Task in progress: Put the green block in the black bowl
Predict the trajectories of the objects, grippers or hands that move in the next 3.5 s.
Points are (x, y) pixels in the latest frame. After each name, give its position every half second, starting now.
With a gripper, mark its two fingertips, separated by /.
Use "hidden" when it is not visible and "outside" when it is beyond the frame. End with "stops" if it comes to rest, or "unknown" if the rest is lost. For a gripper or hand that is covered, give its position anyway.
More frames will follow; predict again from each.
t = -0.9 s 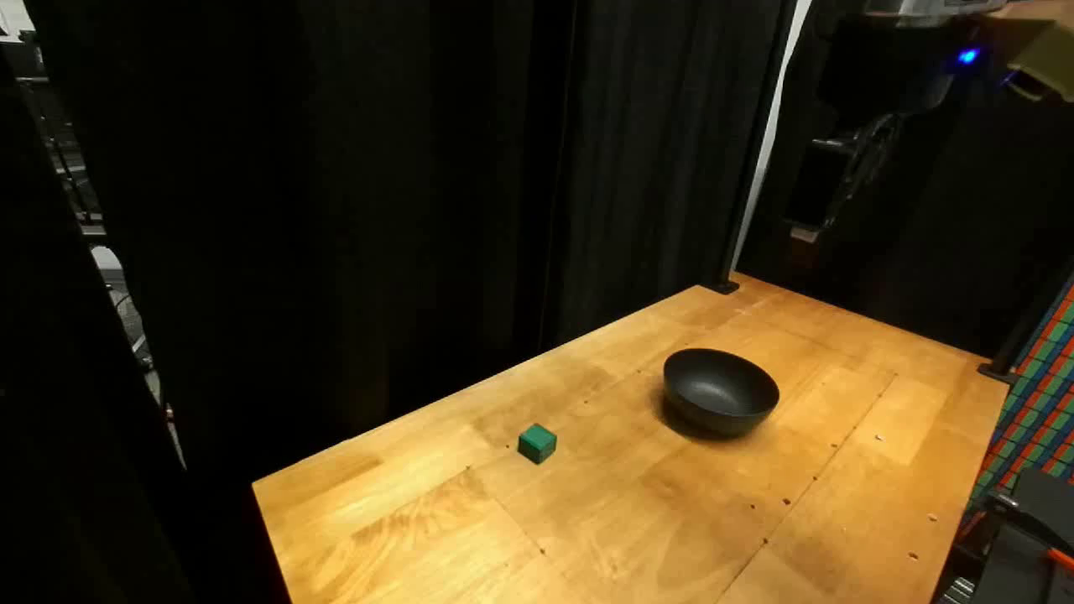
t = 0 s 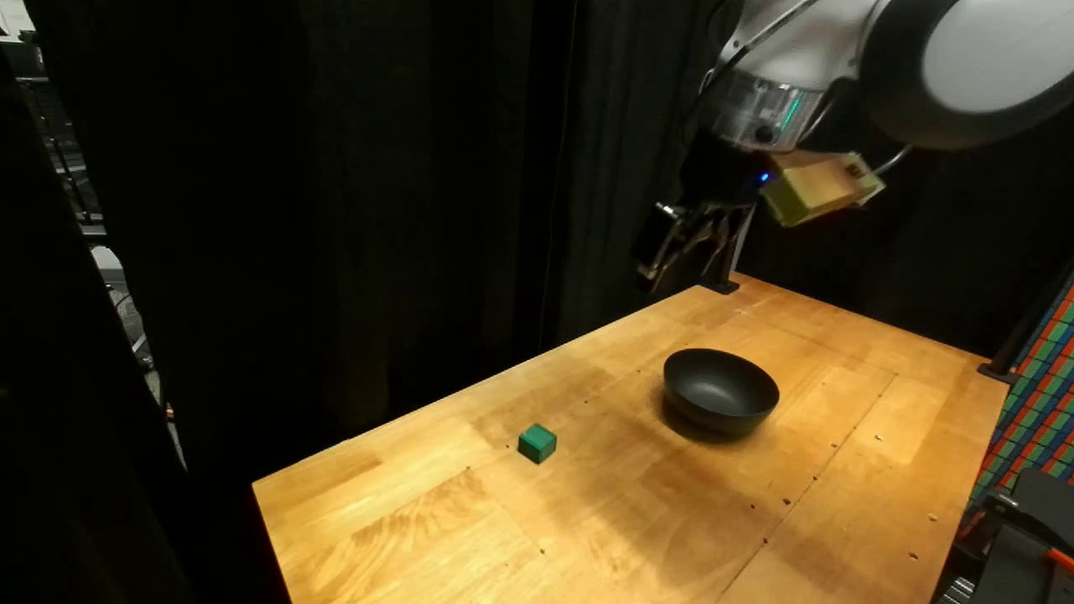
green block: (537, 443) (537, 443) (537, 443) (542, 433) (568, 383) (629, 333) (709, 352) (727, 401)
gripper: (693, 269)/(646, 290) (606, 355)/(560, 377) (573, 404)/(528, 431) (566, 437)/(536, 460) (558, 422)/(540, 436) (649, 328)/(630, 340) (730, 333)/(698, 348) (756, 292)/(702, 315)

